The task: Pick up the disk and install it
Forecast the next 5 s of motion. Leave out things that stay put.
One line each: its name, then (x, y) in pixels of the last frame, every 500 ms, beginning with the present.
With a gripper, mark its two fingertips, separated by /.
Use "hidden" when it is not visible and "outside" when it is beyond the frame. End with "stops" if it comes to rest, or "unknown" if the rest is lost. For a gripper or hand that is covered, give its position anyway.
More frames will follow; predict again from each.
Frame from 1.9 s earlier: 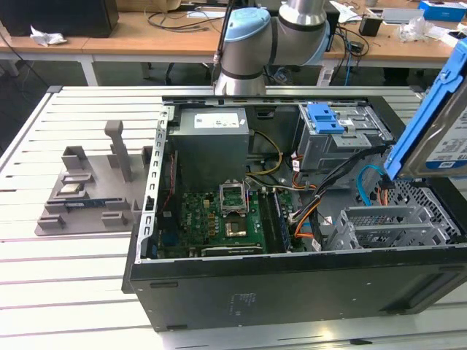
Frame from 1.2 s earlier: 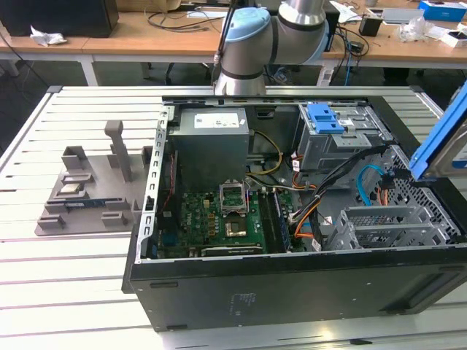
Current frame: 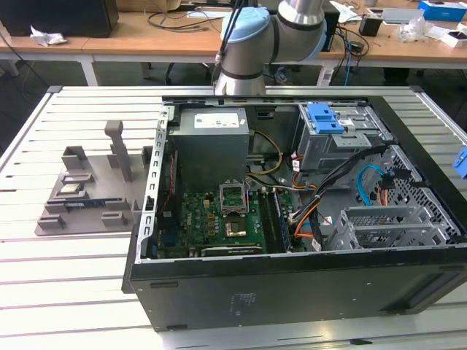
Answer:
hard disk in blue caddy: (464, 163) hidden hidden hidden hidden hidden hidden (464, 163) (463, 158) (462, 152) (460, 144)

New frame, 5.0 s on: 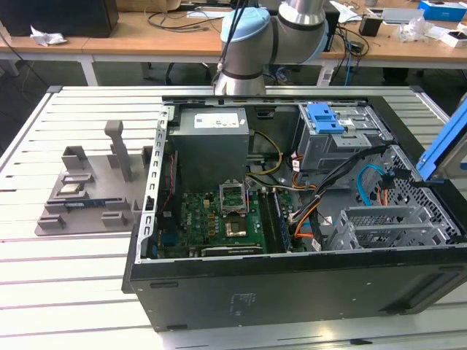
hard disk in blue caddy: (460, 144) (457, 132) (456, 128) (454, 129) (453, 133) (442, 144) (430, 156) (425, 162) (424, 165) (420, 167) (418, 171)
gripper: outside outside outside (466, 90)/outside (466, 94)/outside (442, 117)/(457, 136) (423, 136)/(437, 154) (423, 136)/(436, 155) (420, 141)/(434, 159) (416, 143)/(429, 161) (413, 146)/(426, 164)

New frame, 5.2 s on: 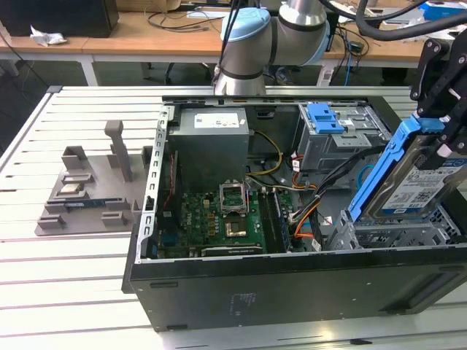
hard disk in blue caddy: (417, 172) (412, 179) (409, 184) (406, 189) (404, 192) (402, 196) (394, 207) (383, 224) (379, 230) stops
gripper: (411, 149)/(423, 167) (407, 156)/(419, 173) (404, 159)/(416, 177) (401, 164)/(413, 181) (399, 168)/(410, 185) (396, 171)/(407, 189) (396, 173)/(406, 190) (394, 170)/(408, 193) (394, 171)/(407, 192) (400, 181)/(401, 182) (400, 181)/(400, 182)

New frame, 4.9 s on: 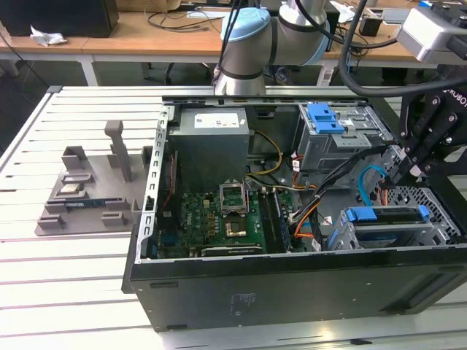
gripper: (400, 181)/(400, 182) (406, 180)/(406, 181) (418, 173)/(418, 174) (411, 164)/(412, 164) (407, 166)/(407, 166) (407, 166)/(407, 166) (403, 161)/(410, 172) (400, 162)/(408, 171) (399, 166)/(407, 175) (400, 169)/(408, 178) (401, 171)/(409, 180)

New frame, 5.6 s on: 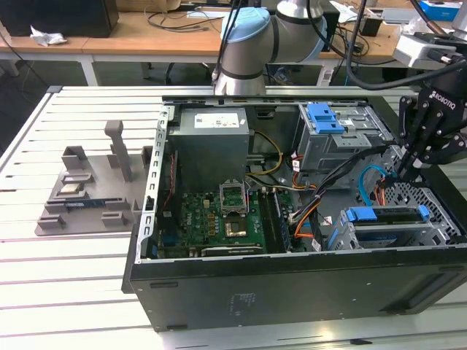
black power connector with colored wires: (401, 178) (402, 181) (405, 188) (407, 196) (405, 203) (404, 205) stops
gripper: (404, 174)/(406, 177) (403, 178)/(405, 181) (406, 185)/(409, 188) (411, 194)/(413, 197) (408, 198)/(410, 202) (405, 202)/(408, 205) (403, 201)/(405, 205) (402, 204)/(404, 207) (401, 205)/(404, 208) (400, 203)/(404, 210) (403, 198)/(409, 205)

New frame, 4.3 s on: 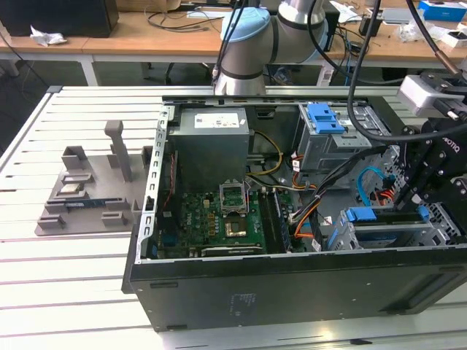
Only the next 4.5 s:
gripper: (401, 205)/(403, 208) (401, 201)/(406, 209) (406, 191)/(411, 198) (411, 186)/(411, 186) (412, 185)/(412, 185) (412, 185)/(412, 185) (406, 178)/(416, 191) (397, 173)/(407, 187) (386, 173)/(396, 187) (385, 174)/(394, 188)

